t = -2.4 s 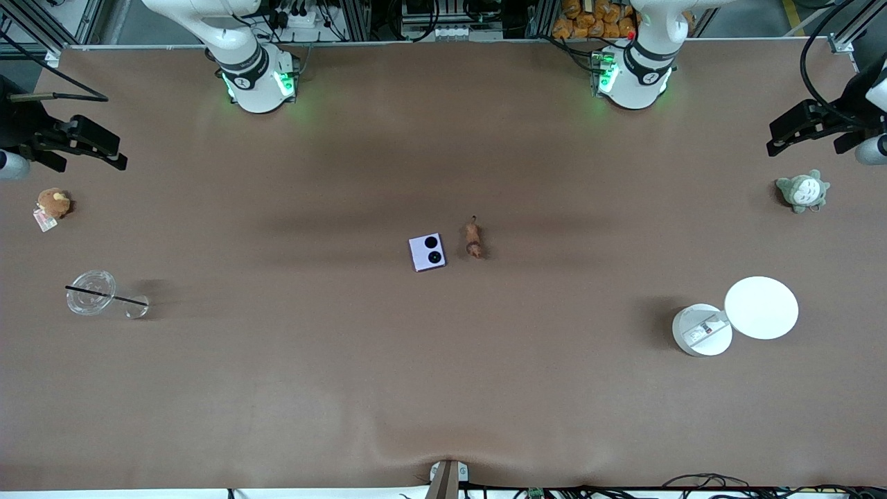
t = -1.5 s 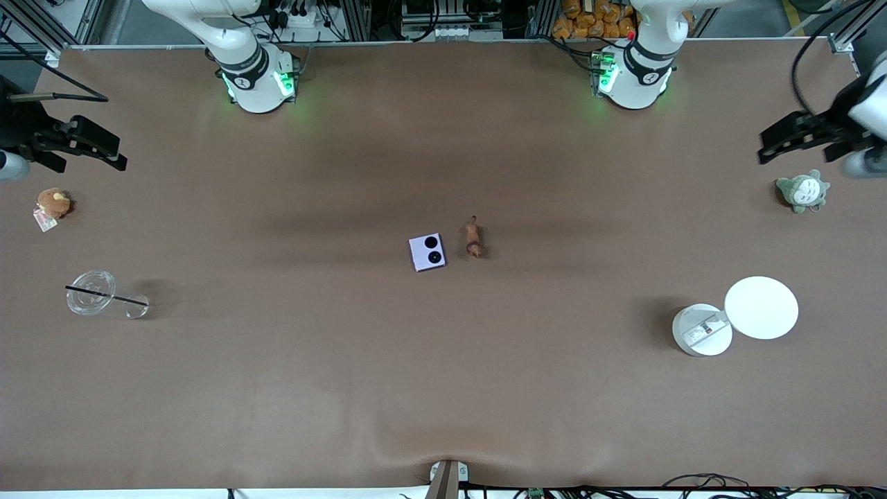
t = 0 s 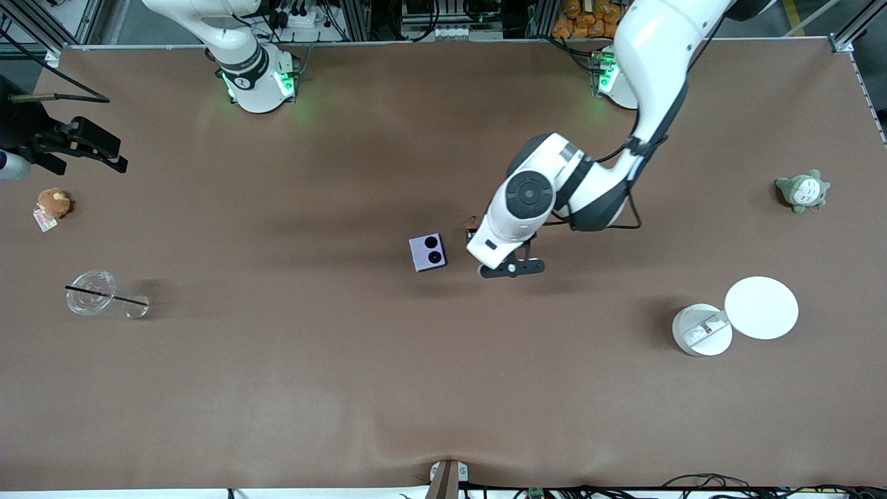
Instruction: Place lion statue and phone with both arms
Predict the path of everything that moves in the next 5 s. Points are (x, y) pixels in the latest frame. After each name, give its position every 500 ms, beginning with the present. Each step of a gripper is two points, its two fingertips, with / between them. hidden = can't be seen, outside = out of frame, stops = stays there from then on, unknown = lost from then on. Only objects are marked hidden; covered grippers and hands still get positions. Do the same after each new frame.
brown lion statue: (473, 238) hidden hidden hidden hidden hidden hidden hidden hidden (647, 308) (647, 308)
robot's left gripper: (479, 245)/(511, 241) (460, 243)/(486, 240) (463, 246)/(485, 244) (467, 249)/(481, 247) (519, 281)/(533, 281) (585, 306)/(600, 307) (619, 313)/(634, 315) (638, 316)/(654, 318) (639, 316)/(661, 319) (643, 312)/(686, 317) (687, 291)/(741, 293)
robot's right gripper: (68, 170)/(124, 167) (67, 170)/(124, 168) (70, 171)/(126, 169) (131, 197)/(184, 189) (248, 252)/(294, 240) (370, 263)/(409, 255) (405, 268)/(440, 261) (414, 258)/(449, 251) stops

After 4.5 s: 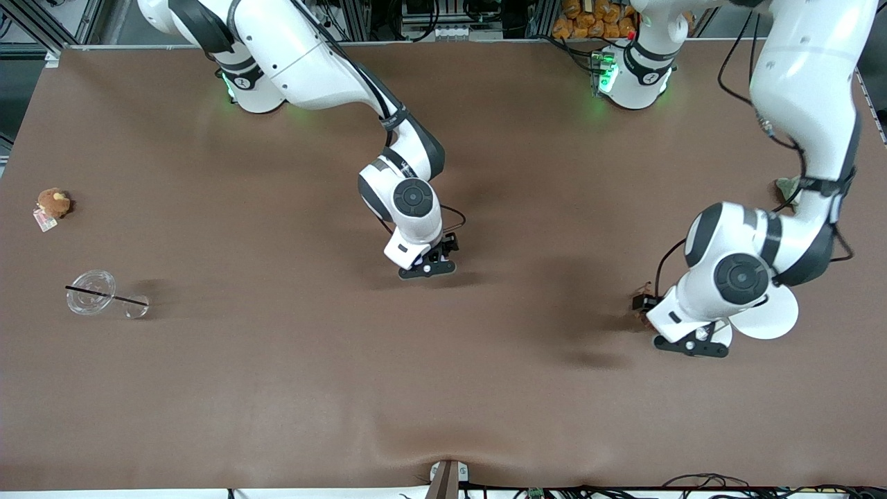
lavender flip phone: hidden hidden hidden (270, 303) (187, 313) (180, 315) stops
robot's left gripper: (643, 312)/(685, 317) (686, 291)/(740, 294) (714, 230)/(775, 227) (735, 180)/(798, 174) (758, 168)/(821, 159) (755, 162)/(818, 154) (759, 158)/(821, 151) (763, 156)/(821, 150) (765, 156)/(824, 151) stops
robot's right gripper: (410, 258)/(444, 253) (413, 257)/(443, 254) (372, 286)/(405, 285) (230, 304)/(266, 306) (168, 312)/(203, 314) (154, 321)/(187, 321) (154, 318)/(192, 318) (151, 321)/(191, 319) (114, 284)/(161, 281) (93, 208)/(146, 203) (83, 159)/(138, 154)

